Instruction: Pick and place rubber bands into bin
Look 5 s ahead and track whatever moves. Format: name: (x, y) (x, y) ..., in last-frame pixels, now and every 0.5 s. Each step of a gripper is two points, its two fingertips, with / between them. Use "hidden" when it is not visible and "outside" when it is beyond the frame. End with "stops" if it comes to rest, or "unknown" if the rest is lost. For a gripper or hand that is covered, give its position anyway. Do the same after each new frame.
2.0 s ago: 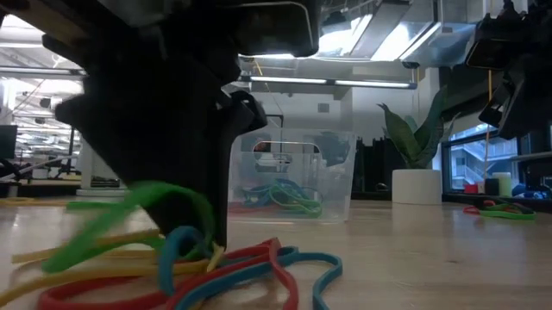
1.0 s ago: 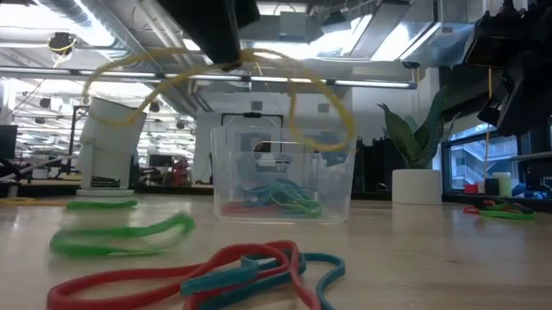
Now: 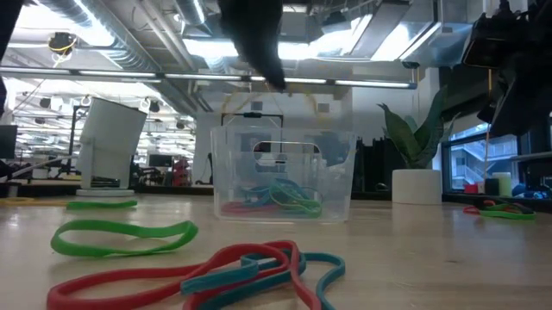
yellow rubber band: (280, 110) (286, 138) (276, 197) stops
robot's left gripper: (280, 91)/(280, 91) (296, 115)/(296, 115) (285, 118)/(287, 115) (231, 92)/(231, 92) (101, 100)/(100, 100) (5, 123)/(5, 123) (69, 27)/(69, 27) (154, 2)/(154, 2) stops
robot's right gripper: (494, 138)/(493, 139) (478, 138)/(477, 139) (478, 137)/(477, 138) (474, 131)/(474, 133) (453, 76)/(452, 76) outside outside outside outside outside outside

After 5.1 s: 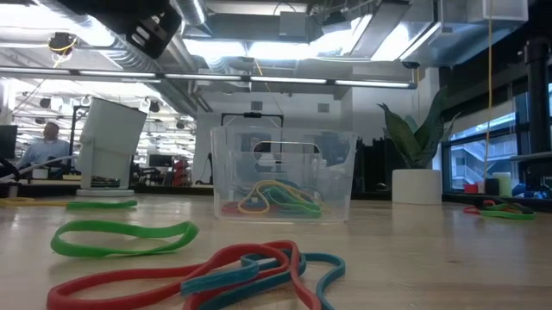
green rubber band: (124, 239) (124, 239) (124, 239) (124, 239) (124, 239) (124, 239) (124, 239) (124, 239) (117, 237) (107, 235) (103, 239)
red rubber band: hidden hidden (276, 89) (269, 172) (270, 187) (267, 191) stops
robot's left gripper: (164, 6)/(164, 6) (169, 10)/(168, 9) (130, 8)/(129, 7) (73, 25)/(72, 24) (34, 15)/(33, 14) outside outside (115, 144)/(114, 140) (87, 244)/(97, 245) (86, 250)/(87, 250) (131, 158)/(131, 158)
robot's right gripper: outside outside (282, 65)/(282, 65) (260, 158)/(261, 158) (269, 151)/(282, 154) (329, 76)/(338, 83) outside/(497, 24) outside stops

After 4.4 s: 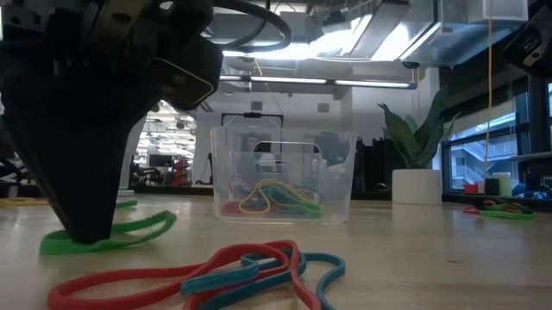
green rubber band: (108, 234) (104, 238) (103, 239) (102, 236) (88, 193) (170, 167) (253, 141) (268, 159) (274, 184) stops
robot's left gripper: (87, 252)/(88, 252) (130, 158)/(130, 158) (94, 183)/(104, 179) (57, 248)/(74, 252) (102, 148)/(102, 148) (241, 47)/(241, 47) (263, 132)/(263, 132) (270, 156)/(271, 155) (256, 124)/(261, 121) (237, 71)/(237, 71) (168, 109)/(168, 109)
robot's right gripper: outside outside outside outside outside (536, 48)/(516, 66) (467, 59)/(462, 74) (449, 63)/(448, 79) (423, 75)/(421, 84) (385, 72)/(386, 78) (320, 64)/(325, 70)

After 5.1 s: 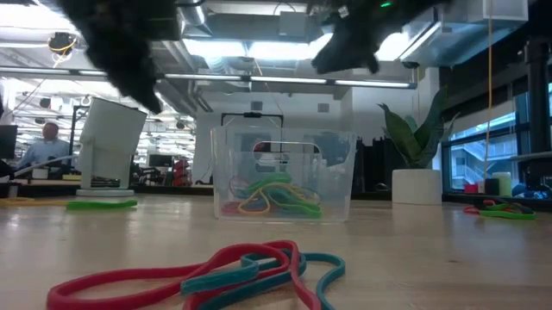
robot's left gripper: (159, 112)/(159, 112) (125, 128)/(125, 128) (116, 130)/(116, 130) stops
robot's right gripper: (311, 68)/(316, 74) (284, 134)/(291, 135) (268, 165)/(287, 169) (245, 182)/(264, 190) (254, 188)/(266, 192) (264, 186)/(265, 186) (262, 182)/(267, 184) (265, 191)/(279, 193) (289, 197)/(289, 197) (297, 185)/(298, 185) (304, 184)/(299, 184)

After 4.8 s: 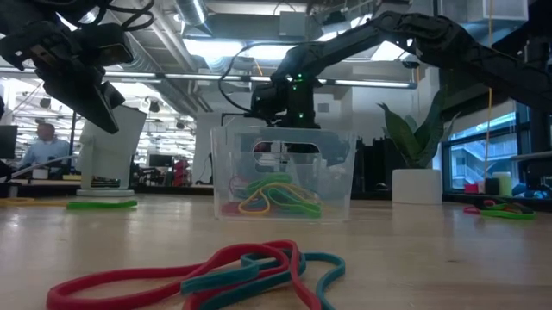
yellow rubber band: hidden hidden hidden hidden (304, 158) (295, 117) (285, 70) (279, 77) (279, 138) (279, 173) (277, 181)
robot's left gripper: (114, 131)/(114, 131) (115, 131)/(115, 131) (116, 131)/(116, 131) (115, 131)/(115, 131) (115, 131)/(115, 131) (115, 131)/(115, 131) (116, 130)/(116, 130) (114, 130)/(114, 130) (113, 130)/(113, 130) (112, 129)/(112, 129) (87, 113)/(87, 112)
robot's right gripper: (303, 184)/(302, 184) (311, 197)/(301, 196) (300, 197)/(298, 197) (318, 196)/(318, 196) (313, 166)/(313, 166) (292, 92)/(292, 92) (285, 47)/(285, 47) (277, 30)/(277, 30) (270, 144)/(270, 144) (270, 132)/(276, 137) (296, 76)/(296, 77)

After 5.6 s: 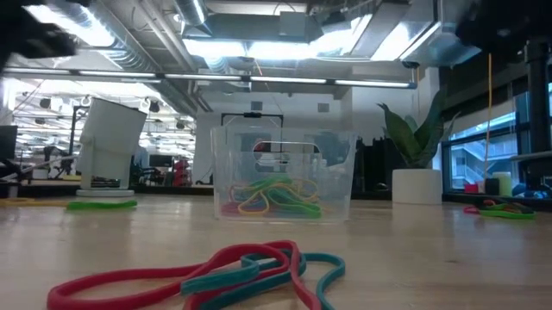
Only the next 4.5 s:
robot's left gripper: outside outside outside outside outside outside outside (284, 51)/(284, 51) (282, 139)/(284, 137) (272, 87)/(276, 78)
robot's right gripper: (464, 49)/(464, 50) (539, 98)/(538, 99) (503, 77)/(502, 78) (483, 53)/(482, 53) (482, 49)/(482, 50) stops

